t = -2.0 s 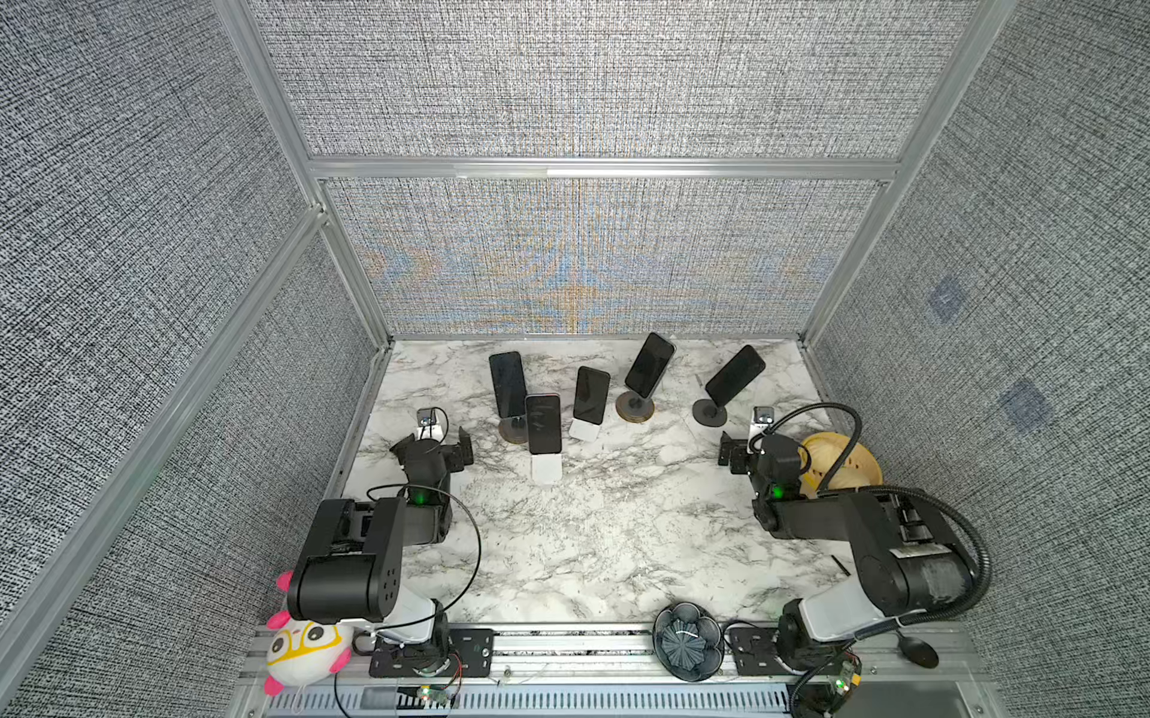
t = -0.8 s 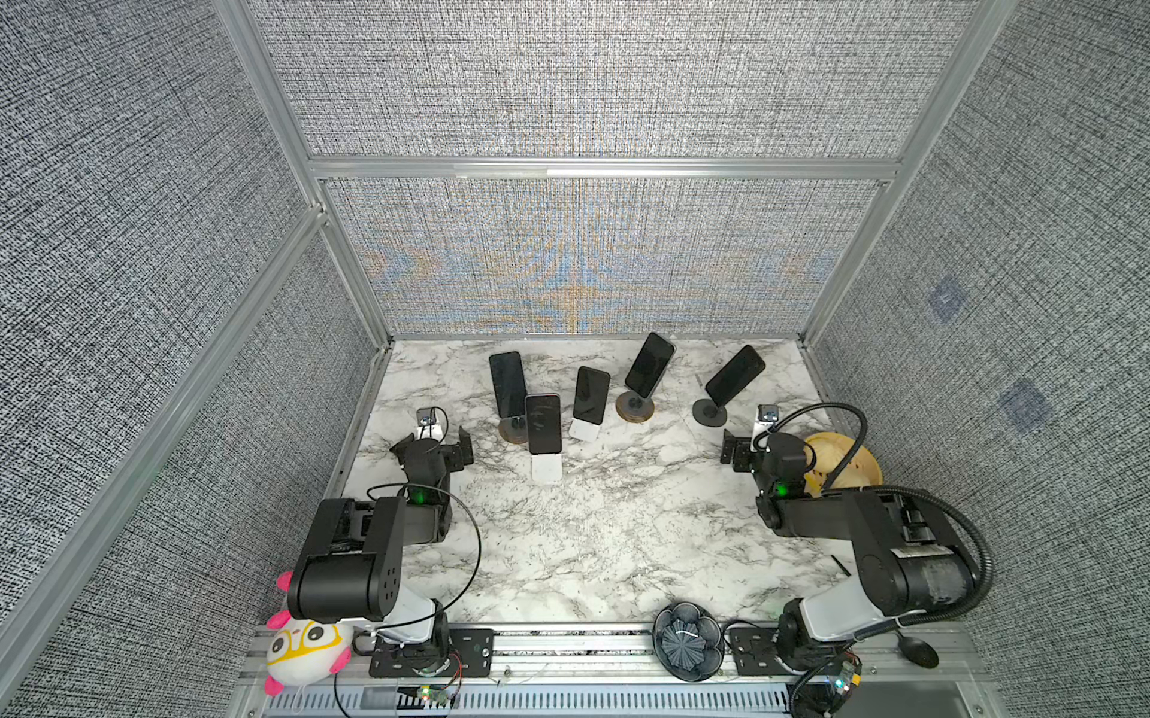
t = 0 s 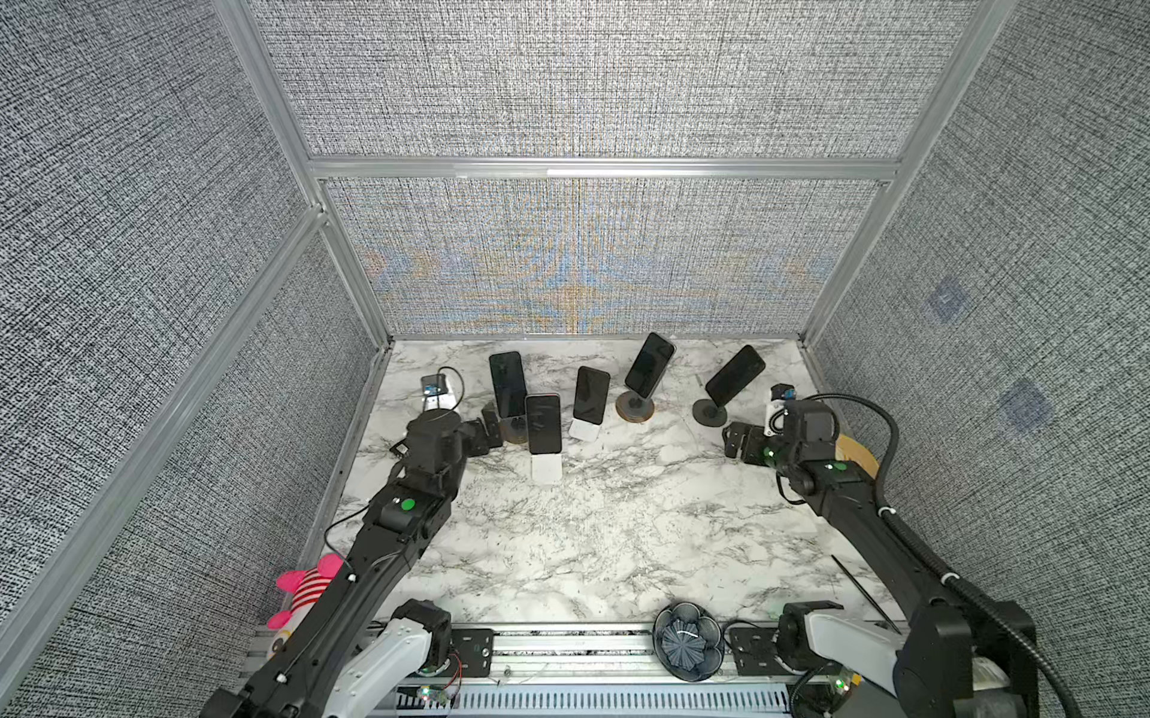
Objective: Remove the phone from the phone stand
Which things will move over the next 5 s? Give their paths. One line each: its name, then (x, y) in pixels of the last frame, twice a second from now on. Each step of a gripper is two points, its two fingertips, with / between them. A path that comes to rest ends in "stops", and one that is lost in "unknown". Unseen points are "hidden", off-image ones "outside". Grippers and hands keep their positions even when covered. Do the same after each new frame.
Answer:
black smartphone: (544, 424) (544, 424) (544, 424) (544, 424) (544, 424) (544, 424) (544, 424) (544, 424) (546, 423) (553, 422) (591, 442)
robot's left gripper: (440, 414)/(490, 405) (512, 421)/(559, 423) (532, 419)/(577, 420) (523, 416)/(568, 415) (520, 418)/(564, 416) (521, 429)/(562, 425) (524, 430)/(562, 426) (528, 428)/(561, 424) (527, 423)/(559, 420) (538, 422)/(572, 421) (576, 441)/(611, 443)
robot's right gripper: (725, 432)/(768, 439) (716, 462)/(757, 471) (713, 462)/(754, 470) (712, 463)/(753, 470) (712, 463)/(754, 470) (713, 463)/(754, 470) (714, 462)/(755, 469) (714, 464)/(755, 470) (713, 464)/(754, 471) (708, 464)/(747, 472) (687, 473)/(713, 476)

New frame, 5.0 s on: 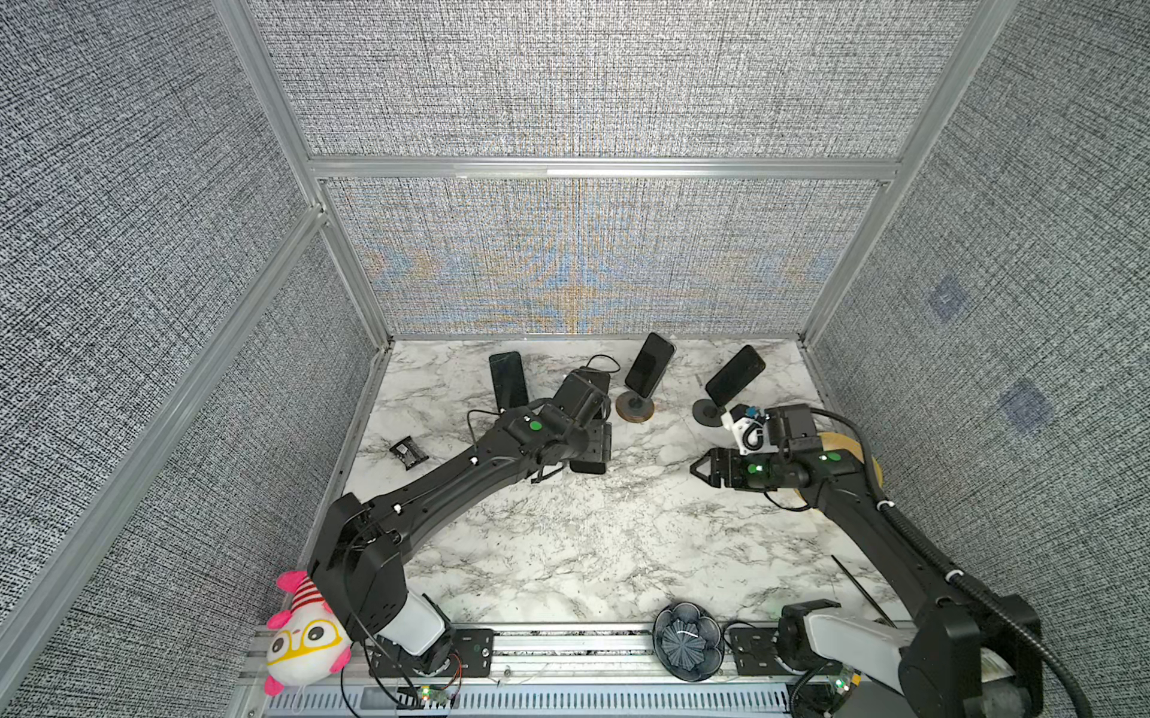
black smartphone: (589, 442) (613, 454) (534, 522) (511, 534) stops
robot's left gripper: (573, 439)/(608, 441) (600, 457)/(633, 454) (517, 527)/(554, 527) (494, 541)/(529, 541) (495, 539)/(530, 540) (495, 543)/(529, 544) (492, 542)/(530, 543) (492, 518)/(536, 520) (489, 477)/(536, 477) (495, 464)/(542, 462) (495, 450)/(542, 448)
robot's right gripper: (692, 470)/(719, 473) (656, 491)/(671, 489) (670, 482)/(688, 482) (676, 486)/(696, 488) (676, 488)/(696, 490) (677, 488)/(697, 490) (678, 487)/(698, 490) (688, 478)/(712, 479) (724, 436)/(769, 446) (729, 406)/(771, 423) (730, 409)/(760, 421)

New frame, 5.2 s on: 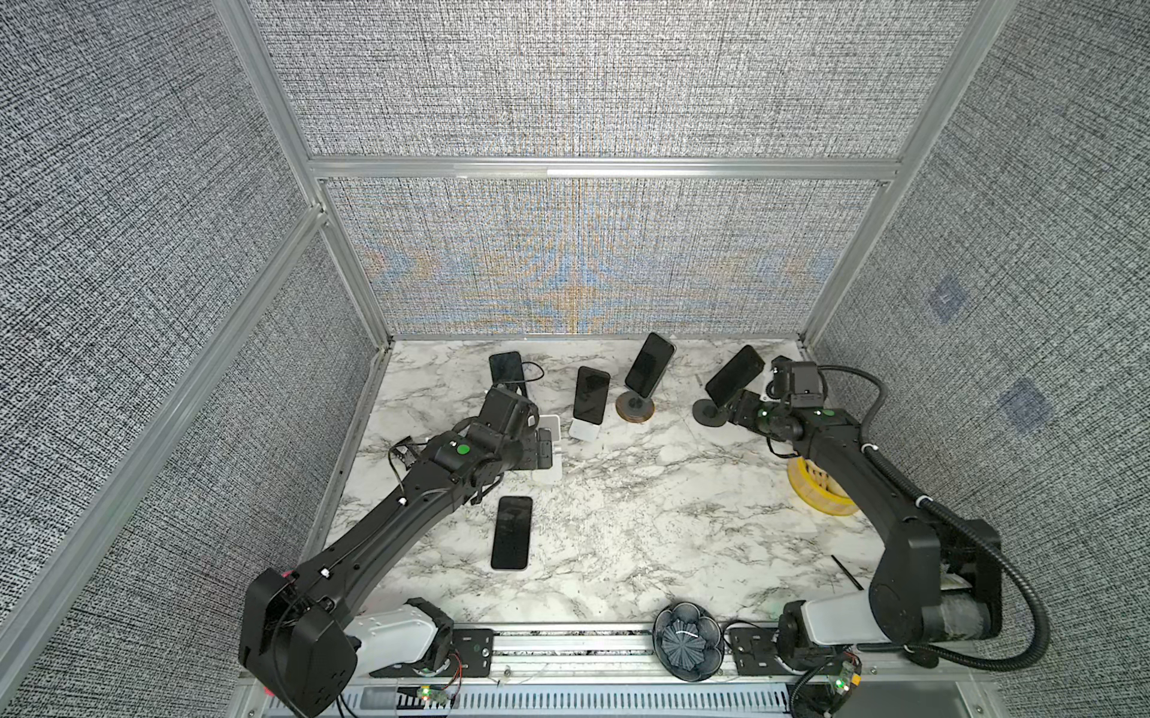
large black smartphone: (735, 375) (735, 375) (735, 375) (735, 375) (735, 375) (735, 375) (735, 375) (737, 374) (738, 380) (719, 396) (692, 420)
robot's left gripper: (501, 445)/(547, 444) (523, 427)/(569, 430) (537, 427)/(581, 431) (538, 426)/(582, 431) (538, 428)/(582, 433) (540, 427)/(584, 432) (541, 428)/(585, 433) (542, 427)/(585, 432) (545, 422)/(589, 429) (608, 422)/(649, 446) (652, 424)/(687, 456)
robot's right gripper: (728, 406)/(755, 417) (742, 438)/(752, 444) (736, 419)/(746, 427) (743, 388)/(753, 393) (746, 378)/(756, 382) (746, 375)/(752, 378) (748, 372)/(751, 374) (751, 369)/(753, 370) (754, 376)/(755, 376) (728, 391)/(729, 391) (701, 421)/(702, 421)

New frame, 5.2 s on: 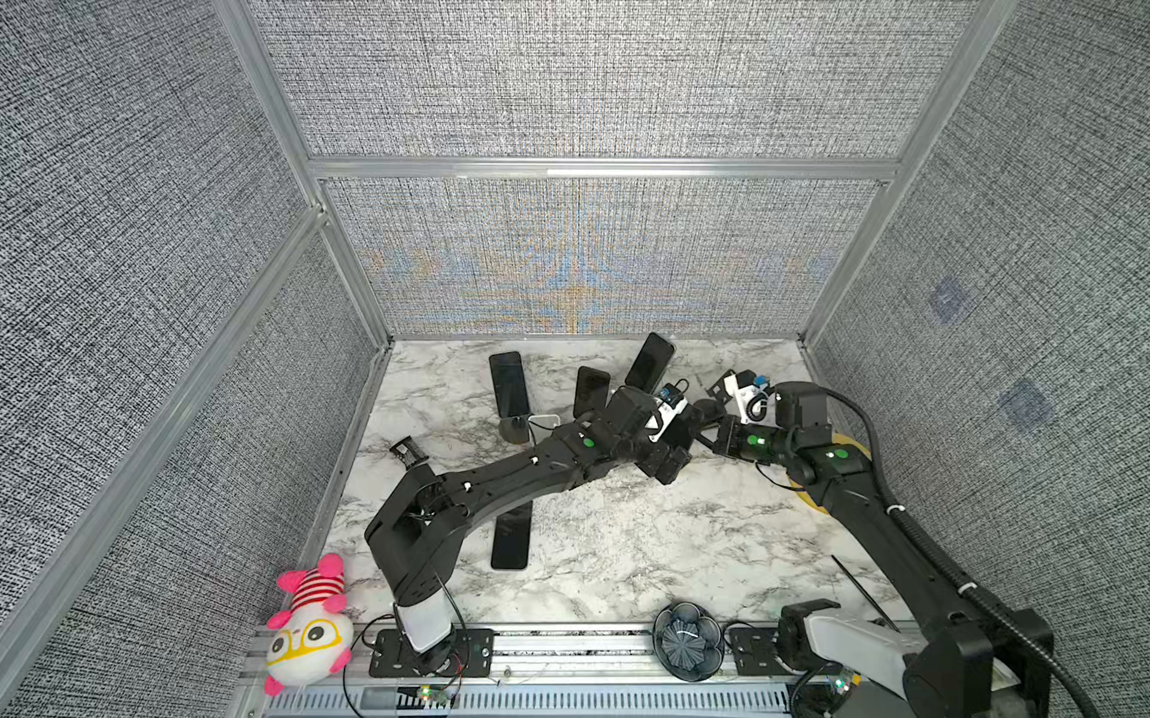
large black smartphone: (679, 431) (674, 434) (672, 434) (671, 436) (634, 465) (589, 500) (568, 528) (559, 539) stops
robot's left gripper: (653, 428)/(689, 458) (654, 434)/(688, 458) (655, 435)/(685, 455) (655, 436)/(683, 454) (635, 437)/(666, 453) (569, 495)/(604, 500) (548, 532)/(582, 534) (540, 544)/(574, 545) (538, 545)/(575, 547) (535, 543)/(576, 545) (543, 516)/(586, 519)
robot's right gripper: (691, 429)/(692, 430) (685, 431)/(686, 431) (682, 432)/(684, 432) (682, 432)/(683, 433) (687, 431)/(703, 434) (712, 438)/(732, 443) (718, 443)/(739, 448) stops

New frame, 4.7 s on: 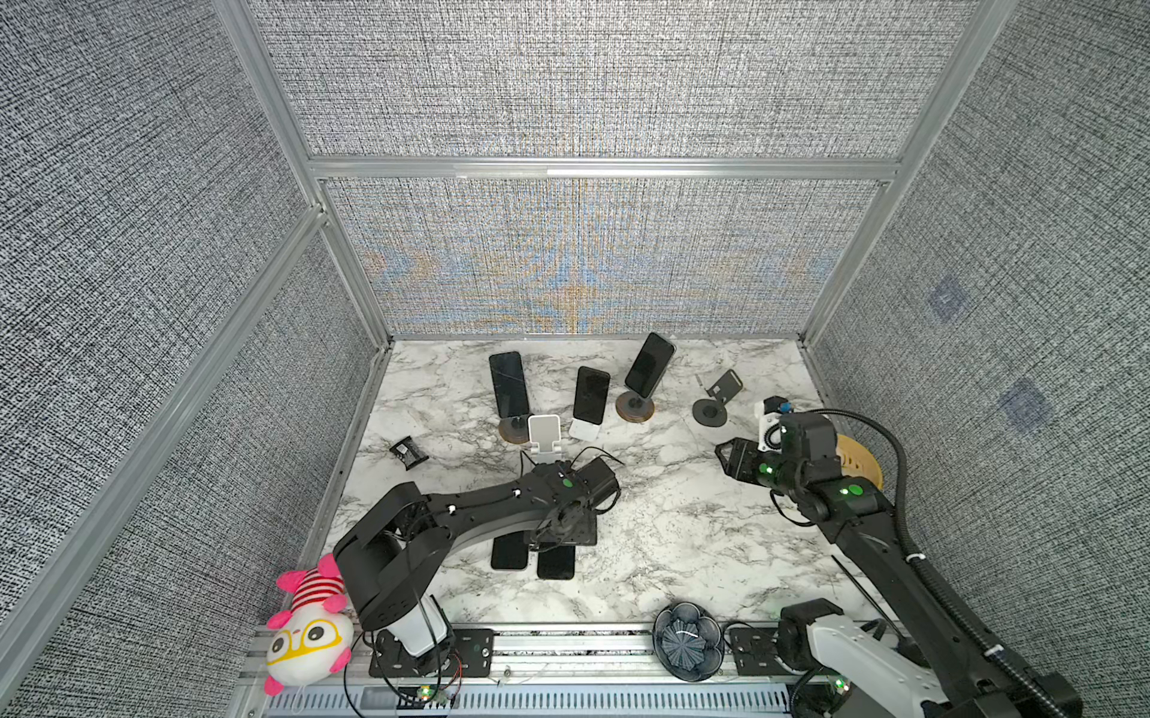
robot's left gripper: (540, 534)/(582, 535) (545, 505)/(590, 511) (548, 448)/(596, 456) (493, 400)/(540, 397) (488, 389)/(532, 383) (488, 394)/(530, 386) (489, 394)/(530, 387) (494, 390)/(528, 384) (495, 389)/(527, 384) (491, 383)/(522, 377) (480, 376)/(514, 369)
robot's right gripper: (717, 448)/(738, 454) (711, 452)/(734, 457) (700, 446)/(721, 451) (699, 449)/(721, 454) stops

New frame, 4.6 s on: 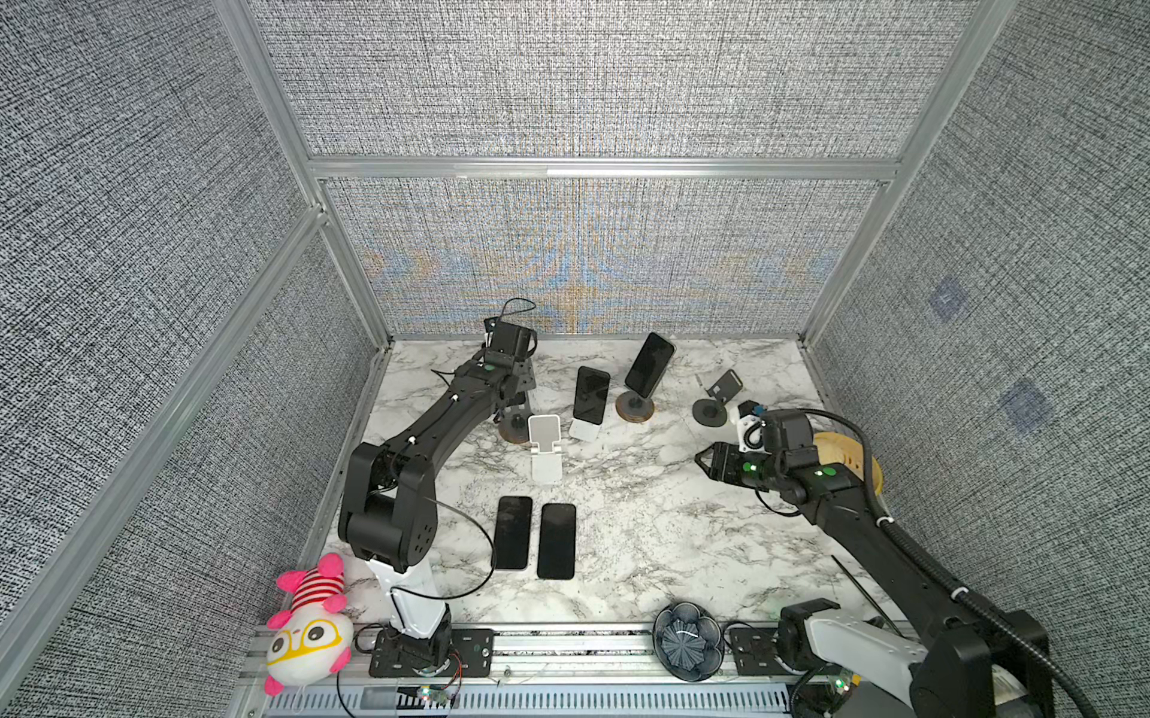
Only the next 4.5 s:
black smartphone: (505, 375) (508, 397) (511, 421) (536, 474) (577, 505) (603, 521) (602, 529) stops
robot's left gripper: (489, 378)/(521, 371) (479, 381)/(513, 373) (495, 416)/(534, 415) (523, 468)/(562, 472) (563, 499)/(601, 504) (586, 517)/(622, 522) (585, 526)/(620, 529) stops

